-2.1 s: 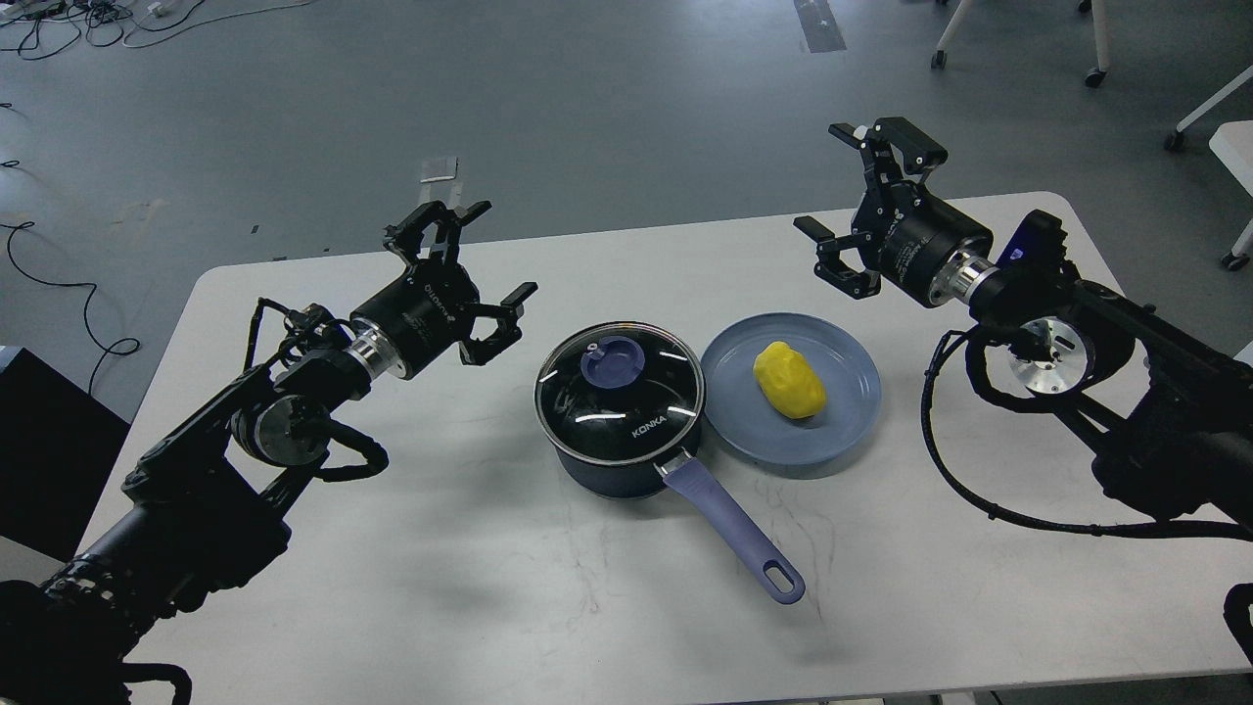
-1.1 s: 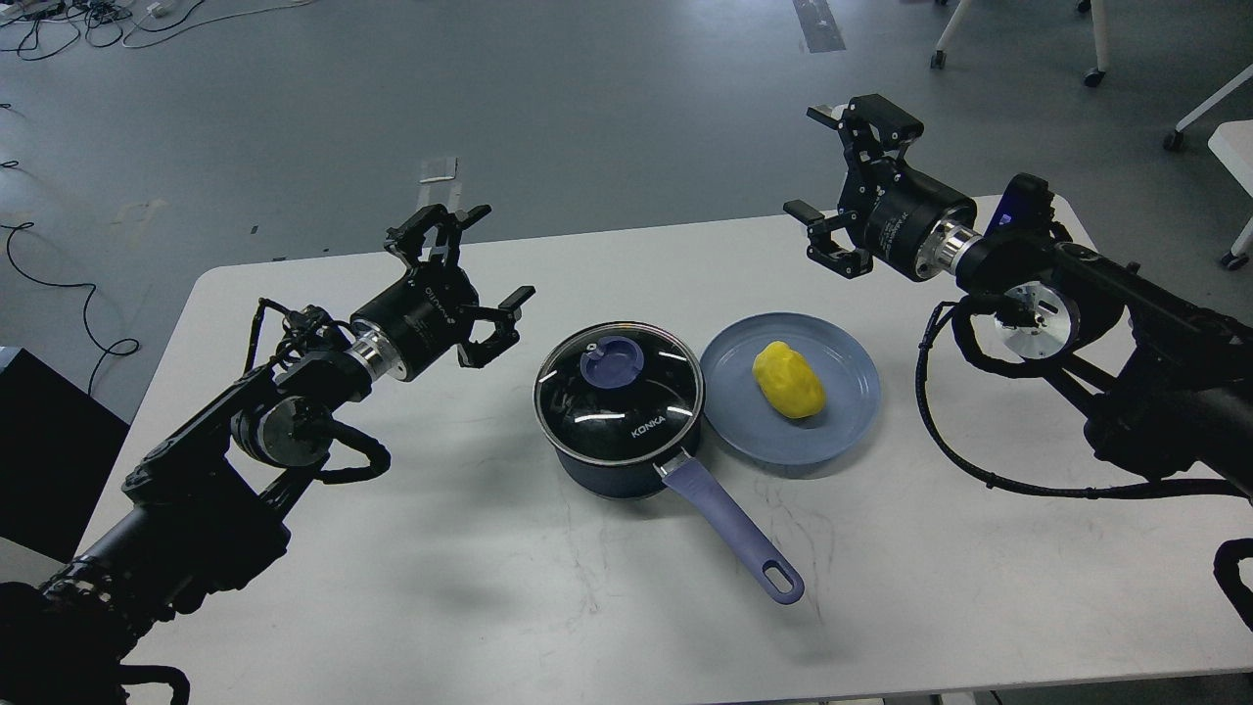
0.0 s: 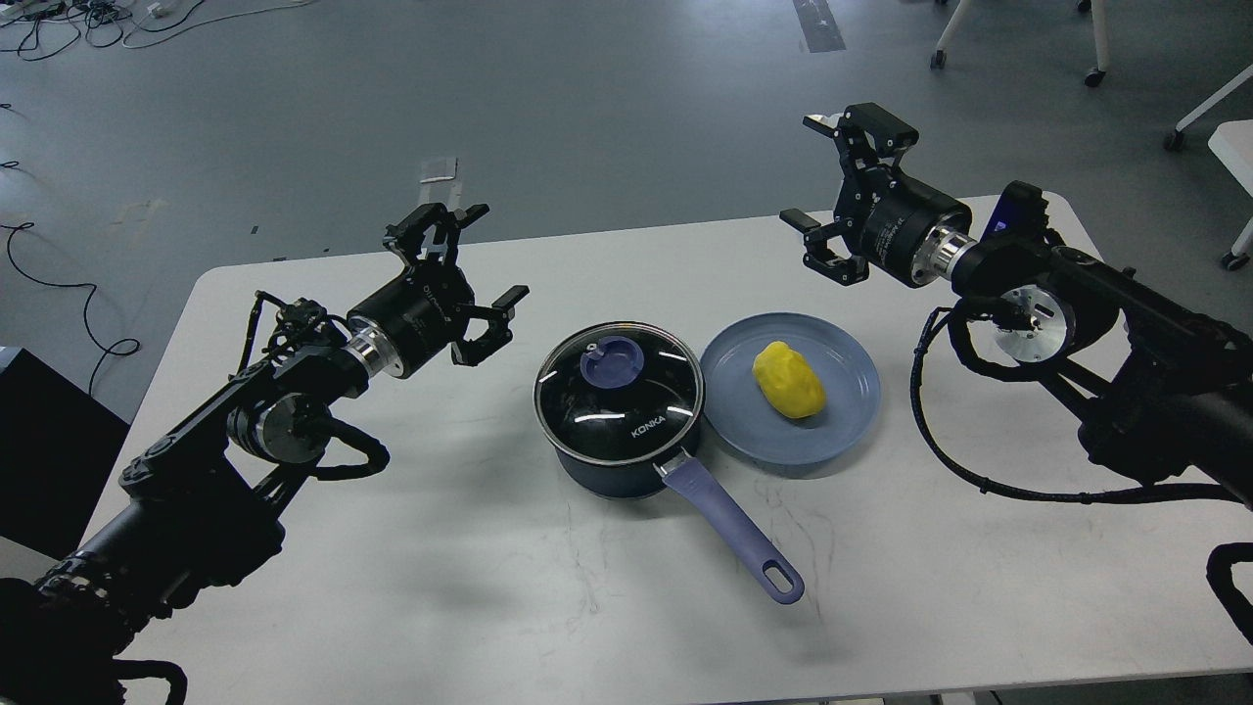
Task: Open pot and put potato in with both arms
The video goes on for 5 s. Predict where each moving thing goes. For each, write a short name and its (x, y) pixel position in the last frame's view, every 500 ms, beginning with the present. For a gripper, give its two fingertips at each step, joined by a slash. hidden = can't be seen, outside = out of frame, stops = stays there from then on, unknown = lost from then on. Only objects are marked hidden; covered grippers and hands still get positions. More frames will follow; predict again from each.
glass lid with blue knob: (619, 392) (619, 392) (619, 392) (619, 392) (619, 392) (619, 392) (619, 392) (618, 384) (617, 374) (530, 290) (404, 339)
robot's left gripper: (475, 207)/(517, 279) (450, 70)/(447, 128) (591, 228)/(537, 187) (652, 371)/(609, 294) (654, 387)/(611, 318) (654, 394)/(611, 330) (644, 406)/(612, 358) (636, 392)/(617, 364) (626, 368)/(607, 343) (534, 287)/(512, 262) (405, 333)/(380, 315)
robot's right gripper: (807, 128)/(785, 214) (851, 139)/(823, 223) (888, 158)/(855, 240) (930, 188)/(894, 266) (957, 180)/(921, 259) (965, 184)/(929, 263) (970, 189)/(935, 268) (971, 193)/(936, 272) (969, 193)/(935, 272) (976, 183)/(941, 263) (971, 181)/(936, 261)

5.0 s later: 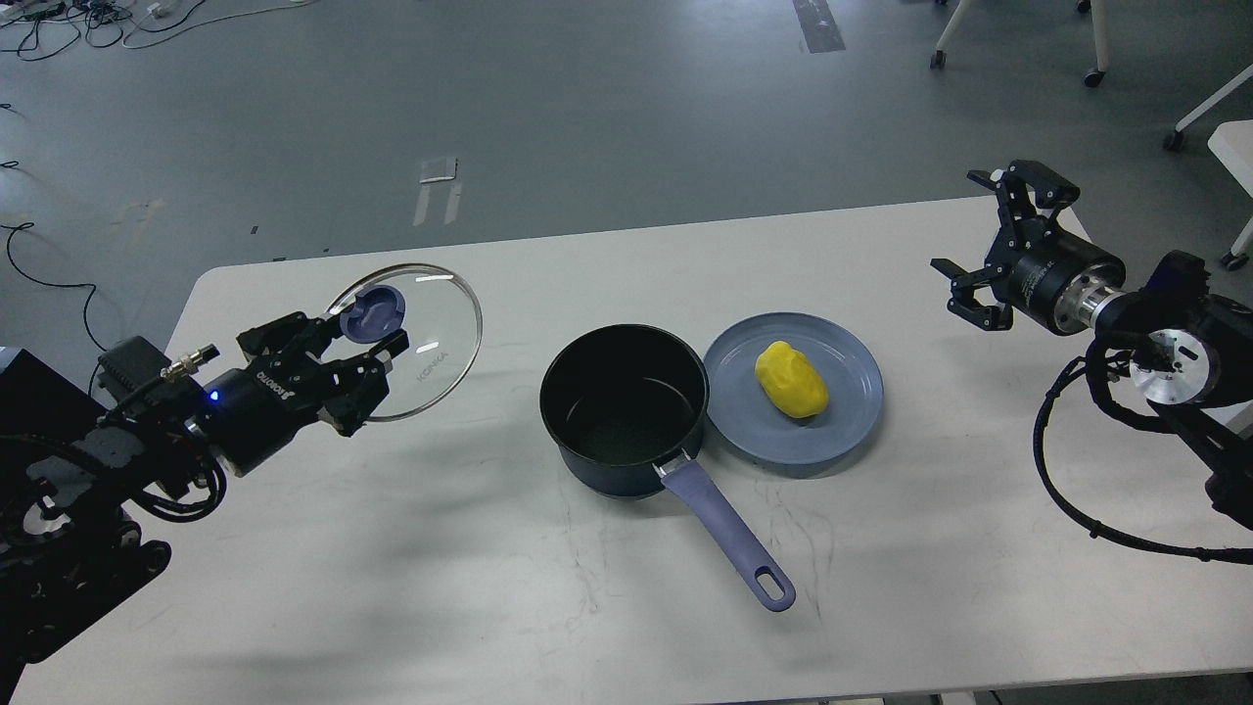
glass lid with blue knob: (401, 341) (381, 422) (380, 453) (386, 460) (393, 467) stops
robot's left gripper: (404, 337)/(378, 319) (381, 405)/(353, 394) (388, 445)/(355, 432) (405, 471)/(346, 447) (412, 422)/(355, 404) (344, 312)/(281, 298) (347, 54)/(353, 132) (428, 78)/(466, 167) (429, 114)/(469, 198) (427, 121)/(467, 203) (421, 123)/(461, 205)
robot's right gripper: (971, 181)/(936, 261) (974, 179)/(940, 259) (968, 186)/(935, 266) (964, 193)/(932, 273) (965, 199)/(935, 278) (959, 191)/(928, 271) (923, 152)/(902, 235) (870, 143)/(875, 219) (782, 242)/(831, 274) (768, 350)/(822, 320) (767, 394)/(813, 362)

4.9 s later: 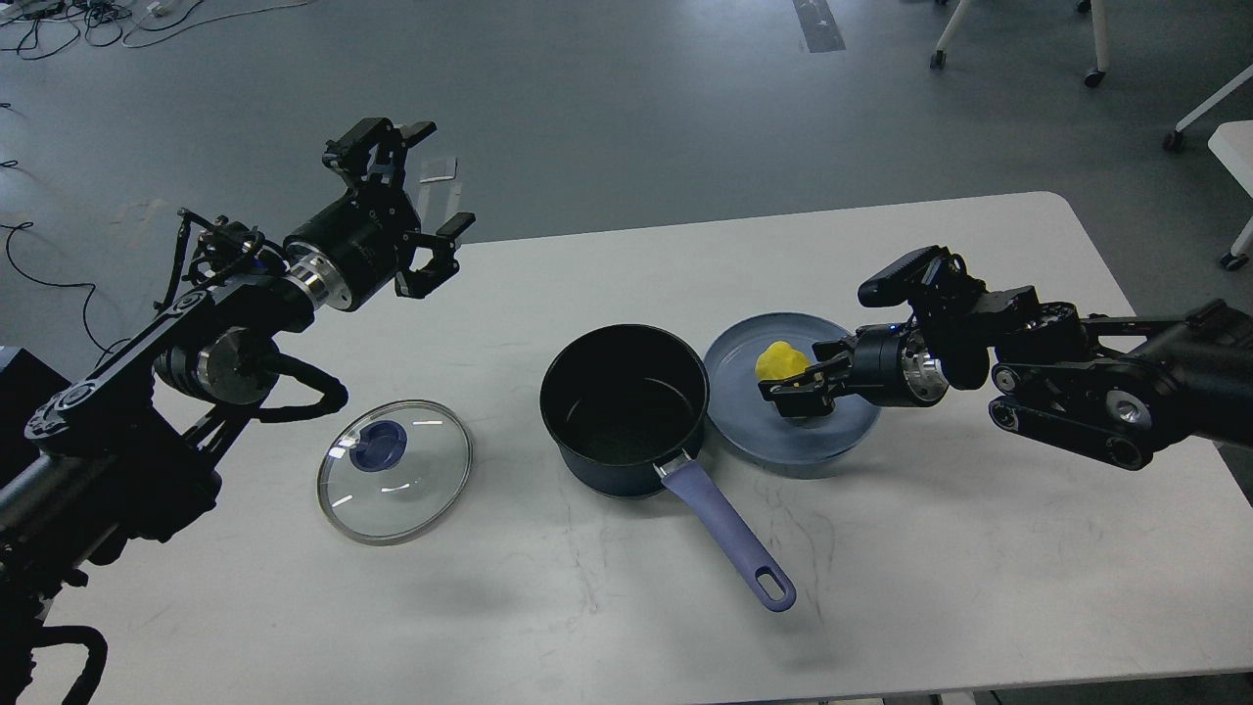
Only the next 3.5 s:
yellow potato: (789, 380) (789, 376) (758, 269) (668, 309) (593, 358) (597, 426) (613, 433) (617, 439)
robot's left gripper: (422, 124)/(462, 206) (416, 120)/(459, 201) (412, 115)/(455, 197) (415, 113)/(457, 195) (407, 112)/(450, 194) (423, 138)/(466, 218) (409, 168)/(456, 243) (399, 186)/(448, 259)
robot's right gripper: (768, 392)/(814, 360) (782, 388)/(795, 378) (752, 289)/(764, 278) (637, 284)/(647, 272) (581, 393)/(622, 334) (545, 264)/(604, 259) (718, 64)/(708, 155) (741, 148)/(727, 231)

